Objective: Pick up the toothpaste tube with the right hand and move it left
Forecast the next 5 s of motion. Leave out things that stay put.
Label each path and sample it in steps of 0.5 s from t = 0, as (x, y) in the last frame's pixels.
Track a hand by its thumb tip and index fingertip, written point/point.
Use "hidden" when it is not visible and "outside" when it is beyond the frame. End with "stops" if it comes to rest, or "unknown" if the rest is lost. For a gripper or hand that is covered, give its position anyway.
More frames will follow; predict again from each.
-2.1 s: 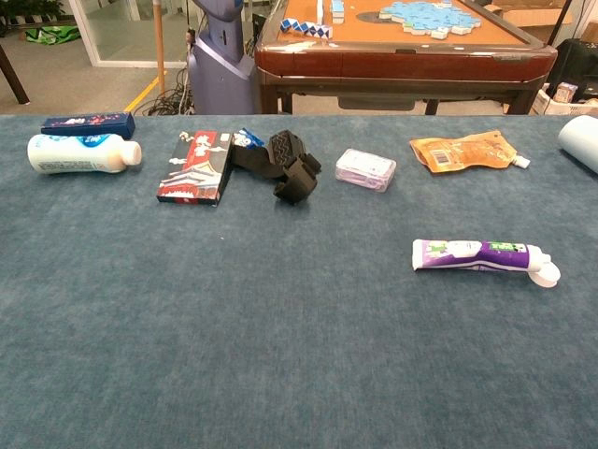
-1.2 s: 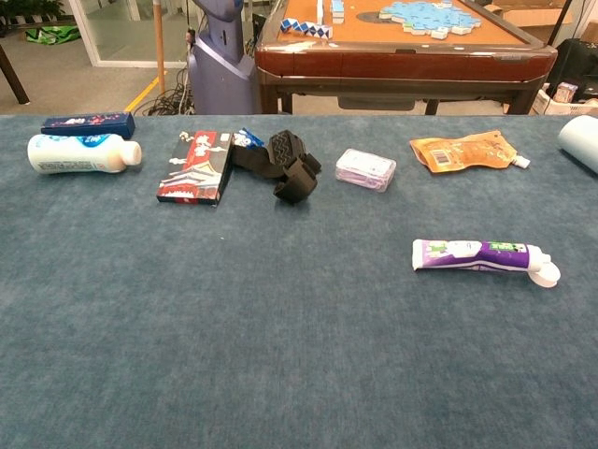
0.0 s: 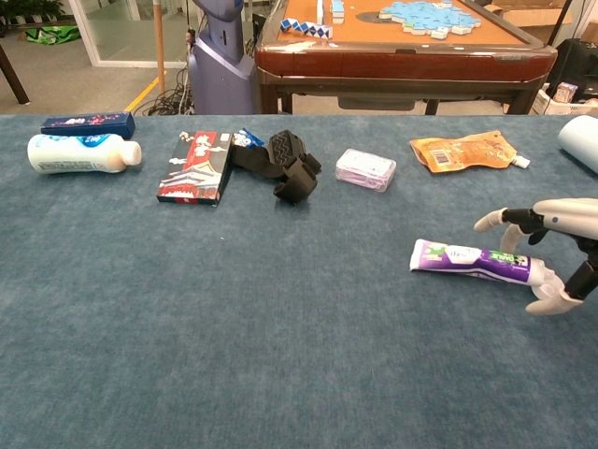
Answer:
purple toothpaste tube: (481, 265) (489, 277) (491, 280) (488, 283) (473, 313) (476, 311) (471, 312) (443, 318) (439, 309) (459, 289) (489, 279)
right robot hand: (527, 309)/(476, 228) (574, 304)/(508, 210) (566, 250)/(487, 167) (518, 276)/(436, 206) (485, 302)/(404, 215) (533, 293)/(439, 213) (510, 311)/(413, 241) (463, 321)/(374, 253) (452, 320)/(397, 275) (479, 292)/(472, 272) (505, 284)/(488, 261)

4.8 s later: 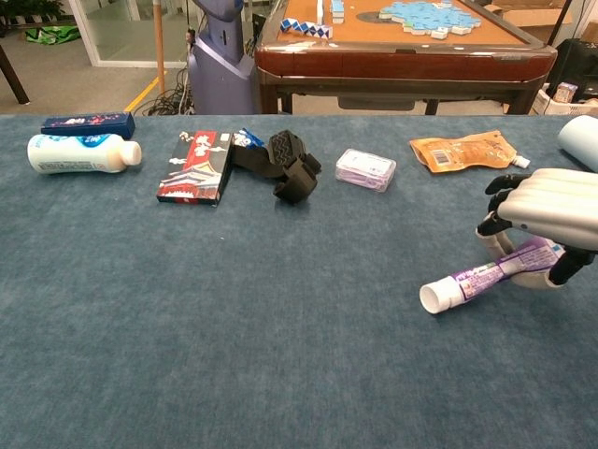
purple toothpaste tube: (492, 274) (485, 285) (484, 284) (492, 271) (460, 234) (364, 214) (267, 196) (179, 189) (125, 193) (109, 199) (109, 198)
right robot hand: (512, 279)/(505, 257) (494, 291)/(463, 267) (503, 295)/(483, 271) (504, 283)/(494, 258) (471, 249)/(462, 220) (376, 234)/(371, 200) (278, 220)/(279, 182) (187, 212)/(196, 176) (131, 215)/(143, 180) (113, 219)/(128, 184) (108, 216)/(127, 184)
left robot hand: outside outside outside outside outside outside (2, 0)/(67, 13) (19, 0)/(95, 19) (44, 0)/(122, 28) (63, 2)/(141, 35) (77, 11)/(156, 47)

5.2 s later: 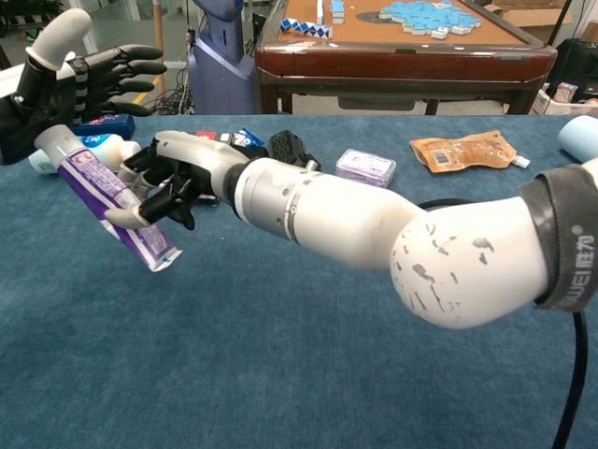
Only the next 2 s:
purple toothpaste tube: (108, 197) (135, 211) (215, 253) (224, 276) (220, 274)
right robot hand: (106, 215)/(126, 183) (133, 229)/(148, 195) (229, 254)/(217, 214) (321, 220)/(281, 146) (499, 155)/(473, 101)
left robot hand: (82, 15)/(163, 52) (85, 22)/(161, 52) (50, 39)/(120, 58) (25, 59)/(79, 69) (0, 61)/(14, 63)

